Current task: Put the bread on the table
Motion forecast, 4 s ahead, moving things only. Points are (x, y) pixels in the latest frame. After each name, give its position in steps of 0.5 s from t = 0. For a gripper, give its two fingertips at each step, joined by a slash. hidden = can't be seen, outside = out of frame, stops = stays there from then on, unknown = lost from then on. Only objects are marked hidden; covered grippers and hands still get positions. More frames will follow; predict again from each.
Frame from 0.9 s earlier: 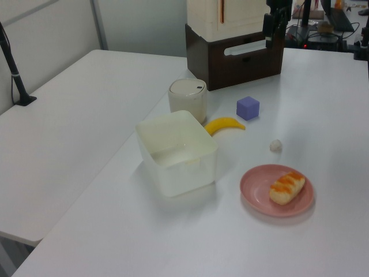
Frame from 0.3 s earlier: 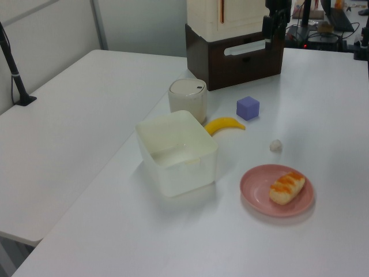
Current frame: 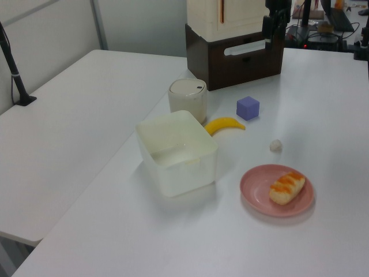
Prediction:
toasted bread roll: (287, 188) (287, 188) (287, 188) (287, 188) (287, 188) (271, 171) (263, 151) (271, 150) (272, 150)
gripper: (281, 39)/(269, 49) (279, 44)/(268, 55) (268, 83)/(270, 97) (263, 156)/(281, 174) (272, 185)/(295, 203) (260, 165)/(273, 178) (248, 121)/(255, 132) (249, 104)/(253, 118) (262, 65)/(254, 78)

